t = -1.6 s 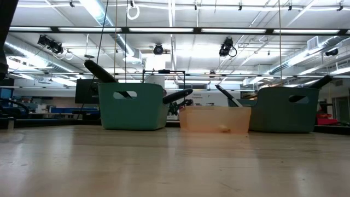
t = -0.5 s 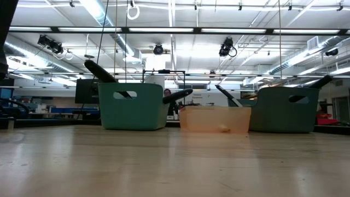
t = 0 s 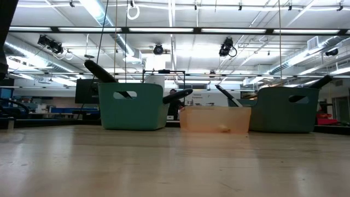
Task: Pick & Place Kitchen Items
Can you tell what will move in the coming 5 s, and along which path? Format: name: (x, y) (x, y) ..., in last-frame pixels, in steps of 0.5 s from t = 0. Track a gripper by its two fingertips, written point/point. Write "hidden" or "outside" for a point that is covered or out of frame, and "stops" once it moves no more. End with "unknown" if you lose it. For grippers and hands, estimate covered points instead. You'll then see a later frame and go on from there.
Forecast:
silver table knife: (216, 2) (216, 2) (216, 2) (216, 2) (216, 2) (216, 2) (216, 2) (216, 3) (217, 3) (217, 4) (218, 11)

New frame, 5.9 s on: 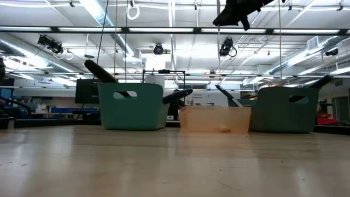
silver table knife: (219, 30) (216, 56) (214, 79) (213, 95) (217, 102) (219, 103) (217, 118) (217, 127) stops
robot's right gripper: (213, 23)/(214, 24) (208, 45)/(209, 46) (206, 75)/(207, 75) (205, 92)/(206, 93) (209, 101)/(210, 101) (212, 102)/(213, 102) (210, 101)/(213, 102) (209, 100)/(213, 102) (209, 88)/(209, 88) (212, 54)/(212, 54) (219, 18)/(219, 18)

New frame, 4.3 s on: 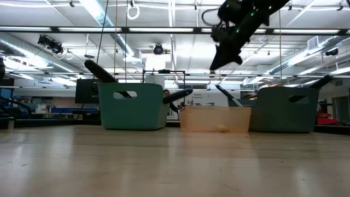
robot's right gripper: (210, 72)/(210, 72) (216, 28)/(216, 28) (216, 6)/(216, 6) (214, 1)/(214, 1) outside (218, 16)/(218, 16) (258, 49)/(258, 49) (274, 54)/(274, 55) (278, 48)/(278, 49) (281, 45)/(281, 45) (281, 45)/(280, 46)

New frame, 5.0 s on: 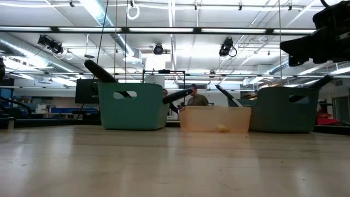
robot's left gripper: outside outside outside outside outside outside (85, 7)/(84, 5) (90, 30)/(89, 29) (87, 44)/(85, 42) stops

